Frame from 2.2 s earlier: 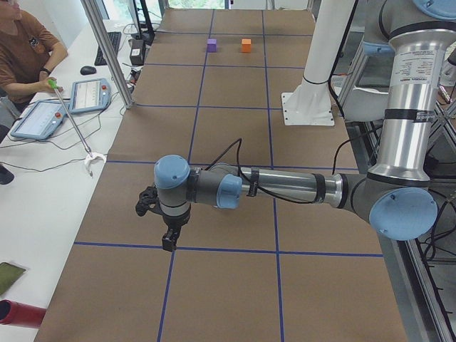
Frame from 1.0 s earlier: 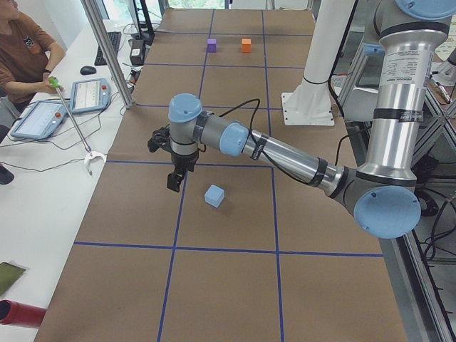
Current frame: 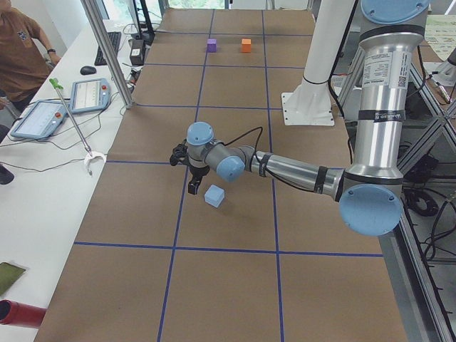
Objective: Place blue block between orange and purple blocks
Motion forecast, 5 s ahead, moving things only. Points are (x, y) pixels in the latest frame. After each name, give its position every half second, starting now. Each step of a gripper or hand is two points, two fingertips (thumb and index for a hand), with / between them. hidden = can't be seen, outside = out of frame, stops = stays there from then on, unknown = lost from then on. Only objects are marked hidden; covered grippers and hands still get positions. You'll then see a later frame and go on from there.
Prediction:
light blue block: (214, 196) (214, 196) (214, 196) (215, 196) (215, 196) (212, 168) (213, 134) (221, 104) stops
hand on the left: (4, 104)/(2, 109) (12, 103)/(12, 109) (20, 103)/(22, 108) (26, 101)/(26, 107) (31, 99)/(28, 105) (33, 95)/(32, 100) (35, 91)/(37, 95) stops
hand on the right: (51, 63)/(56, 68) outside outside outside outside outside (57, 61)/(60, 63) (54, 62)/(57, 65) (57, 61)/(60, 64) stops
robot's left gripper: (195, 193)/(204, 176) (201, 194)/(209, 178) (206, 197)/(215, 181) (209, 203)/(217, 187) (215, 204)/(222, 192) (214, 191)/(219, 180) (215, 139)/(216, 129) (226, 101)/(226, 94) (220, 104)/(220, 97) (220, 108)/(221, 99) (216, 103)/(217, 91)
robot's right gripper: (230, 3)/outside (231, 3)/outside (231, 4)/outside (231, 4)/outside (231, 4)/outside (231, 3)/outside (230, 2)/outside (229, 1)/outside (228, 1)/outside (227, 1)/outside outside

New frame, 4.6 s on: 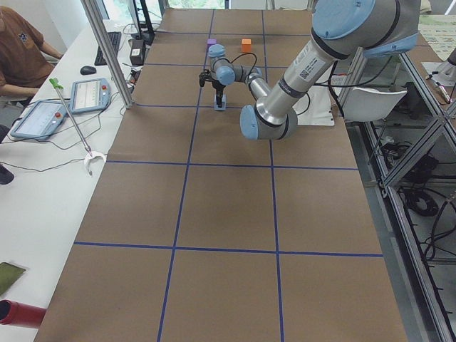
hand on the left: (39, 90)/(40, 94) (38, 91)/(38, 96) (37, 92)/(37, 97) (38, 92)/(38, 97) (38, 92)/(38, 96) (38, 92)/(37, 97) (35, 95)/(35, 101) (33, 98)/(32, 104) stops
robot's left gripper: (220, 108)/(221, 99) (214, 99)/(215, 87) (208, 101)/(209, 88) (206, 129)/(210, 114) (200, 153)/(207, 138) (199, 158)/(207, 142) stops
robot's right gripper: (226, 0)/outside outside (216, 6)/(217, 0) (218, 42)/(219, 34) (218, 76)/(218, 67) (217, 96)/(218, 86) (217, 102)/(218, 91) (218, 104)/(219, 93) (219, 106)/(219, 95) (218, 107)/(218, 97) (218, 106)/(218, 99)

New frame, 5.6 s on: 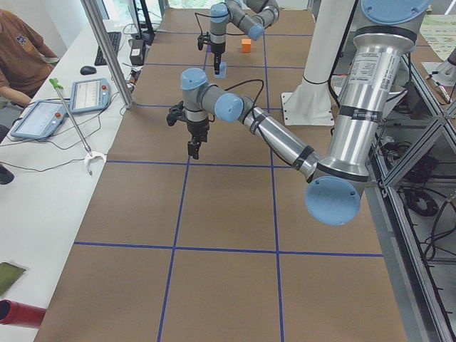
light blue block: (220, 70) (220, 52) (221, 34) (223, 32) (227, 38) (230, 44) stops
robot's left gripper: (196, 159)/(204, 143) (187, 170)/(198, 154) (173, 201)/(184, 182) (175, 220)/(186, 199) (175, 222)/(186, 202) (175, 222)/(186, 202) (174, 222)/(185, 202) (175, 223)/(186, 203) (175, 223)/(186, 203) (175, 231)/(188, 211) (179, 239)/(191, 218)
robot's right gripper: (217, 76)/(217, 69) (213, 45)/(213, 39) (216, 32)/(215, 26) (222, 34)/(221, 29) (227, 43)/(226, 38) (228, 47)/(228, 42) (228, 49)/(228, 44) (228, 49)/(227, 43) (226, 44)/(225, 37) (226, 16)/(225, 11) (233, 2)/outside

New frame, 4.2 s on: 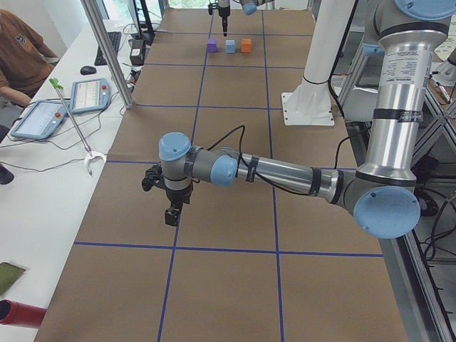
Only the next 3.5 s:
hand on the right: (56, 62)/(59, 64) (56, 62)/(59, 64) (56, 62)/(59, 64) (39, 43)/(41, 42) (23, 23)/(23, 20) (8, 6)/(6, 1) stops
robot's left gripper: (175, 225)/(186, 205) (176, 235)/(189, 214) (180, 240)/(193, 220) (179, 250)/(192, 227) (183, 253)/(195, 228) stops
robot's right gripper: (225, 36)/(224, 29) (229, 9)/(226, 4) (234, 0)/outside stops

